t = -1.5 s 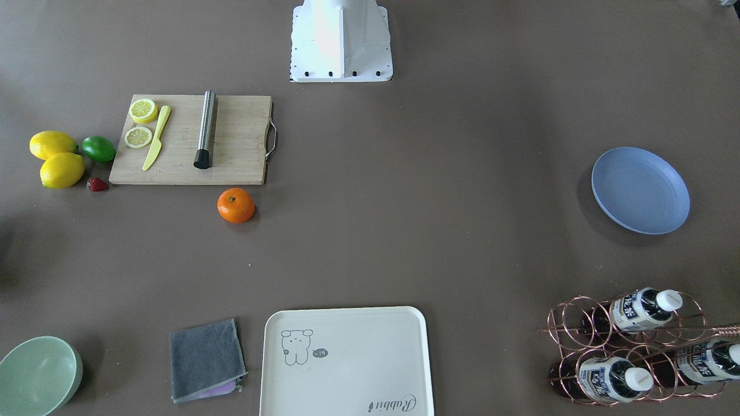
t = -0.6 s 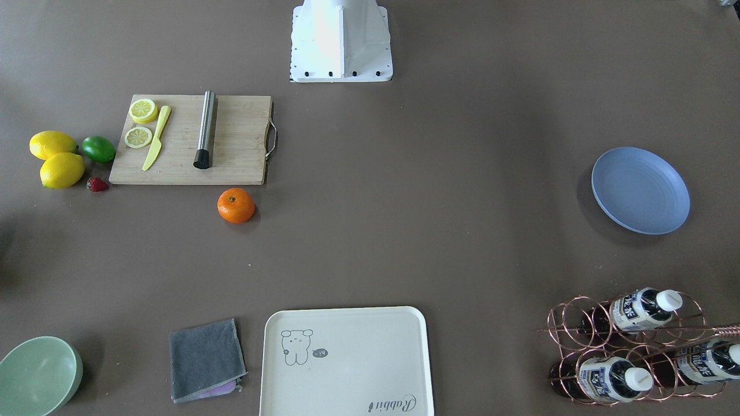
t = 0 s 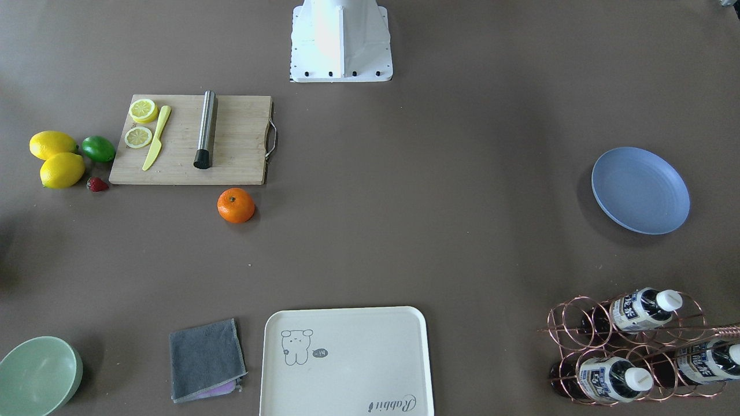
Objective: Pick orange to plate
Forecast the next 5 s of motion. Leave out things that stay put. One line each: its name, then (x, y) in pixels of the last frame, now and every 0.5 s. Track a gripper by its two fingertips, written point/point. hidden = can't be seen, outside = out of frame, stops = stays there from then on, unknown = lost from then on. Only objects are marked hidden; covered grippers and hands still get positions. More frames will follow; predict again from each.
robot's left gripper: outside outside outside outside outside outside/(716, 182) (731, 200)/(692, 193) (727, 206)/(689, 198) (711, 208)/(675, 198) (696, 208)/(665, 198) (682, 206)/(668, 202)

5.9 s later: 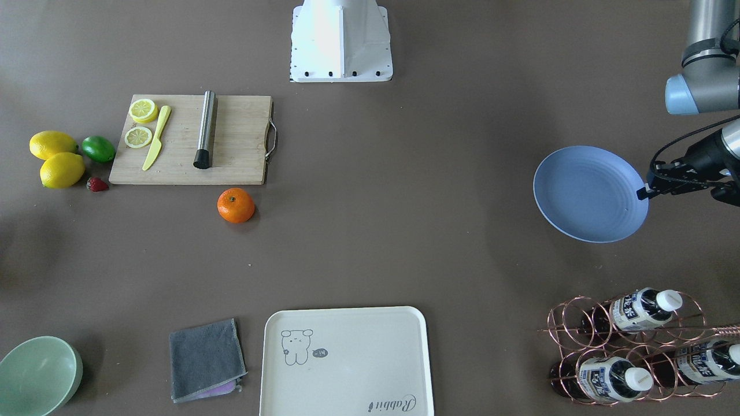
blue plate: (591, 194) (450, 190) (402, 179) (363, 168) (340, 162) stops
orange: (236, 206) (236, 206) (236, 206) (236, 206) (238, 206) (243, 206) (266, 196) (309, 178) (329, 167) (332, 161) (336, 156)
robot's left gripper: (621, 193)/(620, 192) (495, 186)/(493, 186) (411, 169)/(410, 169) (389, 160)/(388, 160) (387, 159)/(386, 158) (386, 158)/(384, 158) (396, 160)/(378, 157) (444, 176)/(411, 171) (463, 183)/(430, 180) (466, 184)/(433, 181) (501, 185)/(468, 184)
robot's right gripper: (15, 205)/outside (148, 202)/(99, 214) (226, 198)/(182, 208) (249, 196)/(207, 204) (253, 201)/(213, 208) (258, 206)/(223, 212) (281, 204)/(249, 210) (332, 182)/(300, 187) (350, 163)/(319, 168) (356, 156)/(322, 162) (349, 162)/(311, 168)

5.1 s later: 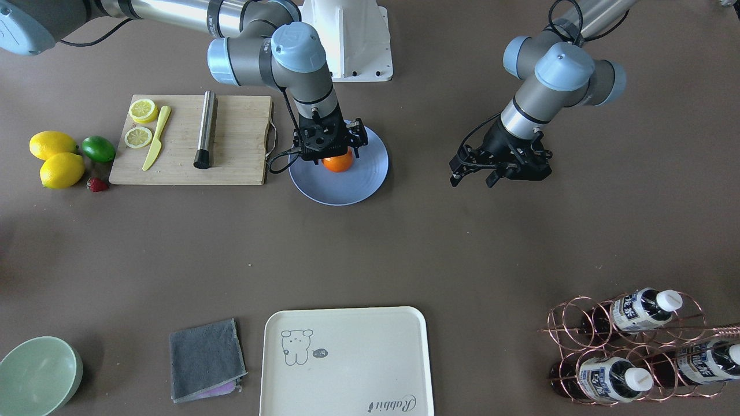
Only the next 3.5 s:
robot's left gripper: (511, 185)/(477, 185) (603, 193)/(565, 188) outside/(701, 175) outside outside stops
robot's right gripper: (341, 166)/(302, 172) (204, 208)/(158, 218) (1, 210)/outside outside outside stops

